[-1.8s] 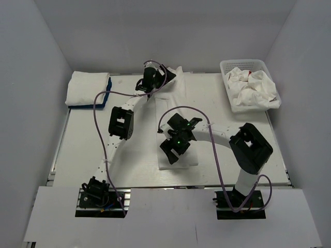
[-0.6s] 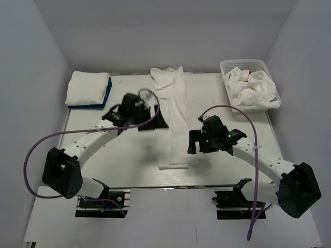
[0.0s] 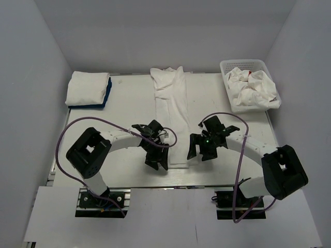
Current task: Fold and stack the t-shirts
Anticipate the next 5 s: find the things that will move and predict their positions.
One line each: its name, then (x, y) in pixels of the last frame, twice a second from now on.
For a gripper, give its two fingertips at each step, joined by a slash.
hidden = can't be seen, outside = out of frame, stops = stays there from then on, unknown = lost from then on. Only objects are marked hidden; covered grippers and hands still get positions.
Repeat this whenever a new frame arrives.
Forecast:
white t-shirt: (174, 118) (174, 118) (173, 114) (173, 103) (173, 100) (173, 99) (172, 99) (172, 98) (171, 98) (171, 98) (170, 104)
robot's left gripper: (158, 169)/(168, 169) (163, 168)/(163, 168) (164, 163)/(164, 163) (166, 127)/(166, 127) (162, 107)/(162, 107) (160, 102)/(160, 102) (162, 103)/(162, 103) (150, 100)/(164, 97) (154, 114)/(167, 110) (161, 121)/(173, 117) (157, 135)/(170, 132)
robot's right gripper: (188, 158)/(201, 160) (190, 163)/(199, 164) (193, 154)/(193, 154) (188, 120)/(188, 120) (185, 99)/(185, 99) (184, 97)/(184, 97) (183, 98)/(183, 98) (177, 94)/(189, 97) (174, 113)/(184, 117) (175, 116)/(184, 121) (178, 130)/(189, 133)

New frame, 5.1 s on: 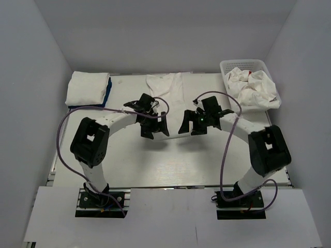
white t-shirt: (170, 106) (170, 106) (170, 106) (171, 109) (173, 117) (173, 121) (171, 121) (170, 131) (167, 135) (168, 127) (172, 120)
robot's left gripper: (154, 138)/(168, 135) (145, 141)/(160, 139) (153, 140)/(159, 139) (158, 139)/(158, 139) (155, 143)/(155, 143) (156, 125)/(156, 125) (154, 114)/(154, 114) (143, 141)/(143, 141) (144, 141)/(144, 141) (153, 109)/(153, 109) (166, 97)/(166, 97)
robot's right gripper: (179, 132)/(191, 134) (186, 131)/(200, 133) (184, 130)/(196, 131) (188, 132)/(188, 132) (191, 137)/(191, 137) (193, 126)/(193, 126) (187, 124)/(187, 124) (182, 146)/(182, 146) (180, 146)/(180, 146) (184, 123)/(184, 123) (192, 114)/(192, 114)

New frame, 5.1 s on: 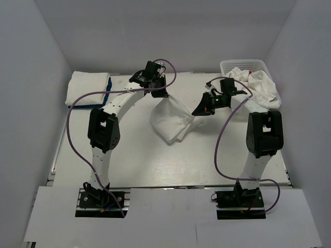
white t-shirt: (173, 119) (179, 117) (183, 115) (183, 115) (181, 117) (178, 129) (176, 128) (176, 128) (174, 128) (177, 128) (178, 128)
robot's left gripper: (167, 96)/(167, 96) (179, 96)/(180, 95) (174, 93)/(186, 91) (176, 96)/(187, 95) (172, 114)/(183, 112) (161, 131)/(174, 129) (155, 116)/(169, 113) (160, 118)/(165, 117) (162, 118)/(162, 118) (158, 116)/(158, 116) (151, 116)/(165, 113)
robot's right gripper: (192, 114)/(192, 114) (199, 116)/(199, 116) (200, 101)/(211, 107) (187, 97)/(197, 101) (185, 102)/(195, 108) (182, 111)/(192, 112) (187, 126)/(198, 126) (189, 132)/(190, 132) (187, 129)/(187, 129) (190, 133)/(191, 134) (189, 121)/(200, 123)

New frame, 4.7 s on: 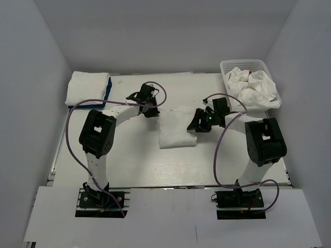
white t-shirt: (178, 128) (178, 128) (178, 127) (179, 127) (156, 114) (126, 96) (102, 81) (99, 85) (92, 84) (91, 85) (90, 86)
robot's left gripper: (158, 115)/(158, 115) (152, 123)/(166, 120) (159, 127)/(168, 126) (167, 125)/(167, 125) (147, 107)/(147, 107) (121, 86)/(121, 86) (95, 66)/(95, 66) (91, 76)/(91, 76) (78, 76)/(78, 76) (68, 76)/(82, 79) (67, 68)/(83, 68)
robot's right gripper: (187, 128)/(194, 130) (191, 119)/(203, 121) (193, 118)/(205, 121) (199, 115)/(212, 117) (202, 114)/(216, 117) (203, 114)/(217, 117) (202, 114)/(215, 117) (202, 110)/(216, 112) stops

